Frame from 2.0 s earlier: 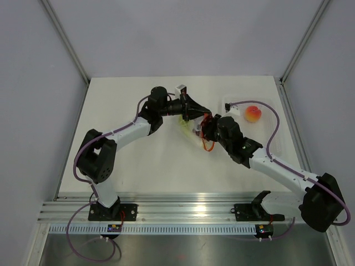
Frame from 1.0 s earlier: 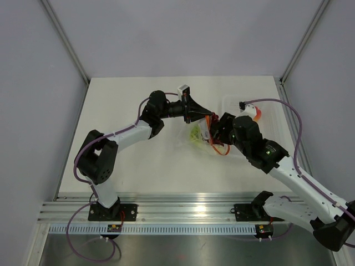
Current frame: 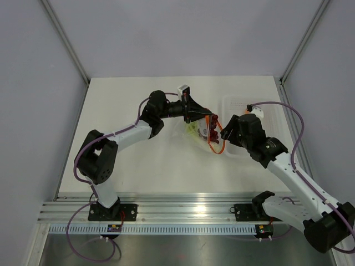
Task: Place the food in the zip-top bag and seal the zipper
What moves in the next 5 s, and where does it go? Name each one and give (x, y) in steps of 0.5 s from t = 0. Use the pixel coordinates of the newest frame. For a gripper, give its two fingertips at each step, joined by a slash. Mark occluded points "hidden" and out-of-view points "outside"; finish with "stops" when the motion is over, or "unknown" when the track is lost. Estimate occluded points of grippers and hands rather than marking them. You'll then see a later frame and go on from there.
clear zip-top bag with orange zipper: (202, 134) (205, 126) (203, 121) (198, 130) (196, 133) (198, 135) (198, 136) (198, 136) (198, 136) (202, 134) (202, 134)
orange-red peach: (253, 114) hidden hidden (253, 114) (253, 114) (253, 114) (253, 114) (253, 114) (252, 113) (258, 108) (229, 117)
bunch of dark red grapes: (211, 129) (209, 126) (203, 123) (195, 137) (194, 139) stops
green and white celery stalk: (201, 136) (208, 134) (205, 128) (201, 134) (199, 137) (200, 139) (201, 140) (201, 141) (201, 141) (205, 139) (206, 139)
robot's left gripper: (211, 112)/(211, 112) (209, 114)/(209, 114) (193, 112)/(193, 112) (189, 126)/(189, 126) (190, 124)/(190, 124) (194, 123)/(194, 123) (195, 123)/(195, 123) (197, 122)/(197, 122) (197, 122)/(197, 122) (203, 119)/(203, 119) (203, 119)/(203, 119)
robot's right gripper: (222, 132)/(232, 136) (220, 133)/(220, 133) (214, 122)/(214, 122) (206, 120)/(206, 120) (211, 112)/(227, 117) (244, 112)/(261, 123) (246, 115)/(261, 124) (245, 111)/(261, 116) (246, 113)/(260, 116) (251, 106)/(266, 112) (224, 118)/(240, 121)

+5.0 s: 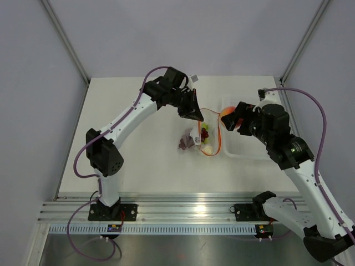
clear zip-top bag with orange zipper: (202, 134) (202, 134) (204, 135) (201, 134) (200, 135) (194, 137) (189, 132) (188, 132) stops
orange-red peach: (229, 117) (212, 126) (208, 132) (200, 135) (196, 136) (194, 137) (189, 134) stops
bunch of dark red grapes: (193, 139) (193, 139) (193, 140) (192, 138) (191, 139) (189, 137) (188, 131) hidden hidden (198, 133) (196, 135)
green and white celery stalk: (206, 139) (207, 139) (209, 139) (205, 139) (204, 139) (199, 140) (190, 139) (188, 140) (191, 142) (192, 143) (190, 145)
robot's left gripper: (203, 119)/(203, 119) (203, 119)/(203, 119) (203, 120)/(203, 120) (203, 120)/(203, 120) (201, 121)/(201, 121) (184, 112)/(189, 112) (184, 128)/(189, 131) (194, 136)/(202, 141) (195, 134)/(198, 136) (190, 132)/(190, 132) (187, 135)/(187, 135)
robot's right gripper: (224, 118)/(240, 121) (207, 127)/(222, 129) (204, 124)/(222, 127) (215, 123)/(228, 126) (218, 132)/(220, 132) (207, 130)/(207, 130) (201, 126)/(201, 126) (200, 125)/(200, 125) (199, 124)/(199, 124) (197, 120)/(207, 124) (209, 129)/(224, 122)

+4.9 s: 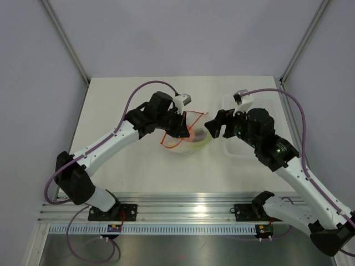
clear zip-top bag with orange zipper: (187, 134) (185, 134) (185, 134) (184, 134) (183, 138) (183, 140) (182, 140) (182, 140) (182, 140) (185, 139) (189, 137)
robot's left gripper: (189, 135)/(189, 135) (184, 136)/(184, 136) (183, 138)/(183, 138) (182, 138)/(182, 138) (177, 125)/(185, 131) (189, 119)/(196, 128) (192, 116)/(198, 123) (195, 118)/(198, 122) (195, 122)/(197, 124) (197, 122)/(197, 123) (192, 125)/(192, 125)
robot's right gripper: (206, 123)/(221, 119) (204, 129)/(216, 117) (199, 124)/(206, 113) (199, 117)/(199, 116) (199, 120)/(199, 120) (199, 121)/(199, 121) (199, 122)/(199, 122) (198, 123)/(198, 123) (197, 123)/(197, 123) (200, 119)/(200, 119) (210, 111)/(210, 111)

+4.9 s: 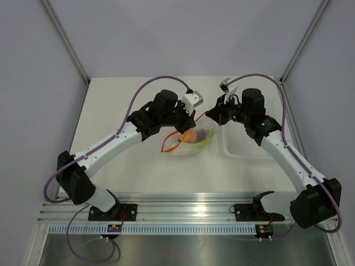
clear zip-top bag with orange zipper: (190, 136) (184, 139) (183, 140) (183, 140) (183, 140) (183, 139) (185, 132) (185, 131) (184, 130) (185, 124) (181, 112)
orange-red peach: (188, 135) (184, 137) (184, 139) (185, 139) (184, 139) (184, 137) (184, 130) (183, 130) (182, 129) (184, 123) (180, 111)
bunch of dark red grapes: (197, 135) (195, 137) (195, 139) (195, 139) (194, 139) (193, 139) (189, 137) (185, 140) (183, 140) (184, 133) (179, 124)
green and white celery stalk: (194, 145) (188, 148) (187, 150) (187, 150) (187, 150) (187, 149) (187, 141) (187, 141) (185, 141) (186, 134) (181, 122)
robot's left gripper: (194, 124)/(195, 124) (175, 131)/(176, 131) (180, 133)/(180, 133) (182, 132)/(183, 132) (183, 132)/(183, 132) (182, 130)/(182, 130) (173, 129)/(174, 130) (167, 136)/(168, 137) (165, 137)/(165, 137) (161, 143)/(161, 143) (158, 128)/(159, 129)
robot's right gripper: (207, 113)/(207, 113) (214, 103)/(214, 103) (201, 118)/(210, 106) (192, 128)/(194, 116) (191, 124)/(191, 124) (191, 119)/(191, 119) (193, 104)/(193, 104) (194, 102)/(194, 102) (193, 100)/(193, 100) (196, 95)/(196, 95) (195, 86)/(195, 86)

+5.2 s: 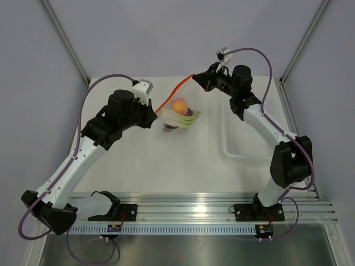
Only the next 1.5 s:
clear zip-top bag with orange zipper: (180, 108) (160, 148) (164, 149) (165, 150)
orange-red peach: (179, 106) (162, 139) (166, 147) (166, 149)
bunch of dark red grapes: (177, 120) (149, 140) stops
green and white celery stalk: (180, 118) (158, 144) (159, 146) (159, 147)
robot's left gripper: (155, 116)/(156, 116) (145, 124)/(161, 130) (140, 121)/(159, 126) (140, 125)/(159, 129)
robot's right gripper: (194, 77)/(194, 77) (194, 89)/(206, 86) (237, 108)/(258, 113) (253, 134)/(274, 142)

